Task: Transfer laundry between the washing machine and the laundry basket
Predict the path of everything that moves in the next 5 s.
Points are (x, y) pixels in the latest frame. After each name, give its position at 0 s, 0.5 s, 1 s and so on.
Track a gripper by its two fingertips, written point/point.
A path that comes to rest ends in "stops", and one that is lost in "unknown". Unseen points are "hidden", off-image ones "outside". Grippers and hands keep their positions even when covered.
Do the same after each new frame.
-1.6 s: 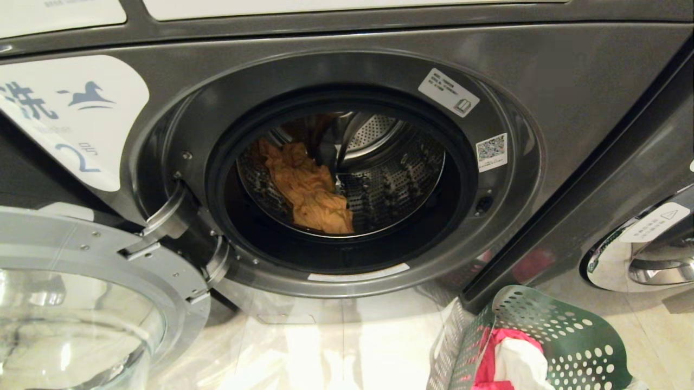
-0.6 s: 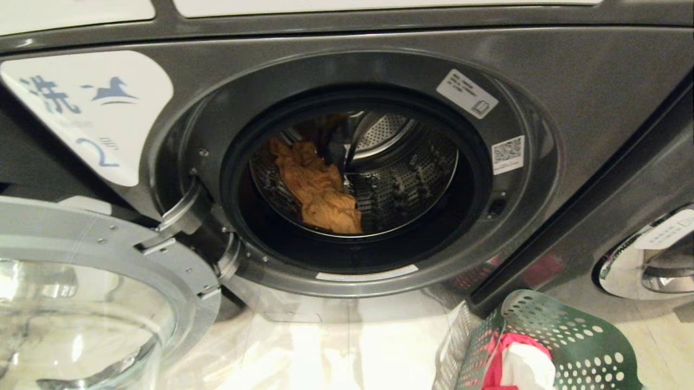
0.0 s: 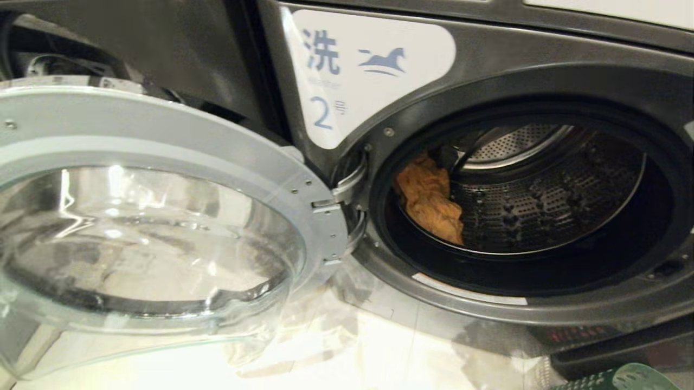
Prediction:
orange shirt: (428, 198) (478, 214) (522, 229) stops
round washing machine door: (146, 222) (211, 203) (267, 186) stops
robot's right gripper: outside outside outside (612, 341)/(614, 341) (587, 301)/(589, 302) (567, 297)/(570, 298) (527, 264)/(555, 274) (538, 244)/(579, 262) (514, 237)/(555, 255) (508, 226)/(548, 244) (510, 220)/(549, 238)

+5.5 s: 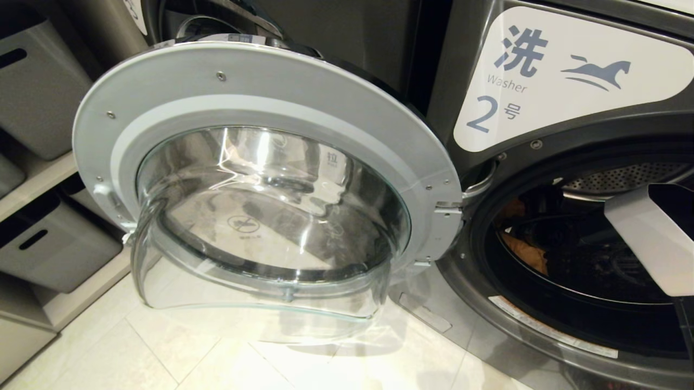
orange shirt: (522, 229) (522, 229) (522, 229) (522, 229) (522, 229) (522, 229) (522, 230) (525, 232) (527, 232) (533, 228) (540, 222)
robot's right gripper: (505, 222)/(544, 240) (501, 219)/(539, 237) (500, 219)/(538, 237) (509, 224)/(546, 243) (517, 222)/(556, 238) (504, 217)/(541, 226) (501, 224)/(536, 235) (509, 229)/(527, 235) (524, 222)/(527, 224) (550, 210)/(554, 211) (562, 199)/(565, 200)

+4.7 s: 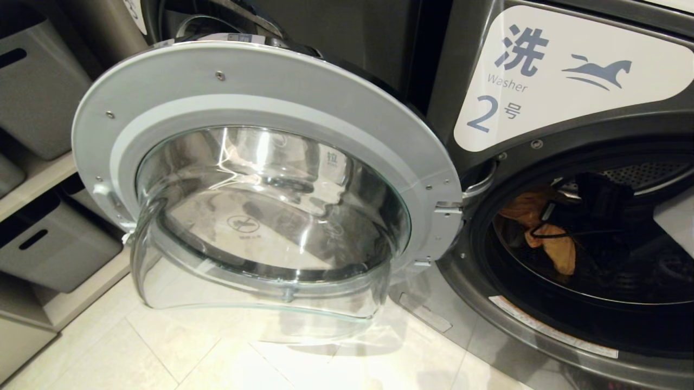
orange shirt: (536, 226) (543, 220) (550, 232) (564, 243) (586, 246) (597, 269) (608, 291) (606, 299) (597, 293) (592, 291) (584, 295)
round washing machine door: (267, 186) (267, 186) (267, 186) (267, 186) (267, 186) (267, 186) (267, 186) (267, 186) (216, 201) (140, 233) (81, 298)
robot's right gripper: (555, 205)/(558, 206) (567, 198)/(571, 199) (573, 209)/(578, 210) (589, 228)/(594, 228) (629, 224)/(635, 222) outside outside outside outside stops

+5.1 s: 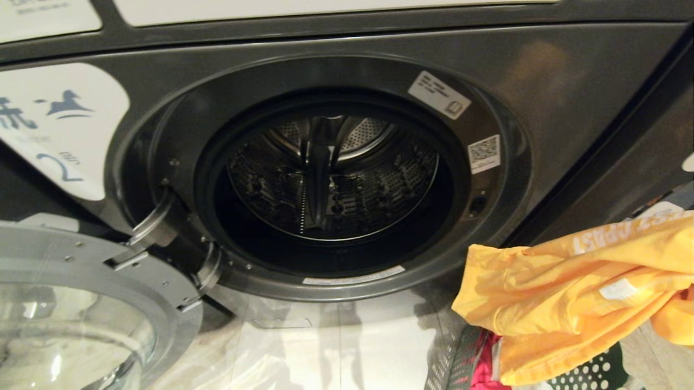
orange shirt: (580, 295) (616, 305) (593, 320) (544, 337) (477, 350) stops
round washing machine door: (67, 314) (45, 345) stops
robot's right gripper: outside outside (661, 271)/(668, 269) (633, 278)/(680, 265) (629, 278)/(693, 261) (667, 273)/(670, 273) outside outside outside outside outside

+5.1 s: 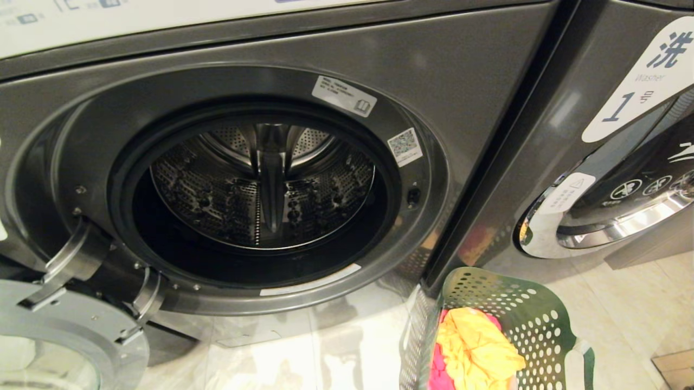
orange shirt: (477, 350) (524, 369) (555, 381) (554, 378) (544, 360) (535, 346) (531, 336) (528, 328) stops
round washing machine door: (43, 347) (79, 303) (101, 275) (105, 264) (115, 217) (123, 182) (128, 168) (132, 157) stops

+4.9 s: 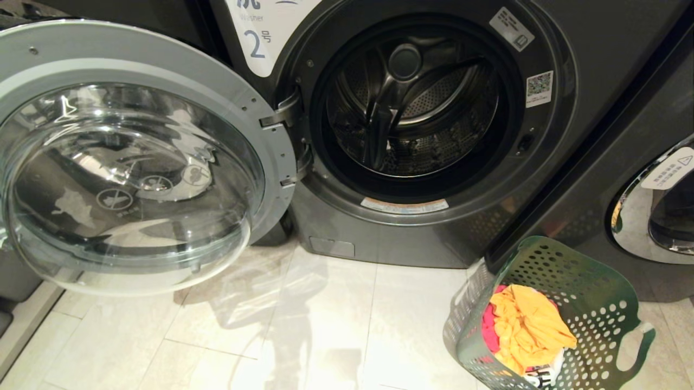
orange shirt: (528, 328) (527, 331) (525, 342) stops
round washing machine door: (132, 157) (136, 163) (150, 182) (157, 188) (157, 188) (157, 189) (154, 192) (151, 195) (155, 191) (160, 186) (158, 200)
robot's left gripper: outside outside outside outside (4, 54)/(7, 54) (57, 90)/(59, 90) (75, 126)/(77, 126) (80, 148)/(82, 148) (41, 74)/(43, 74) (79, 91)/(81, 91) (106, 119)/(108, 118)

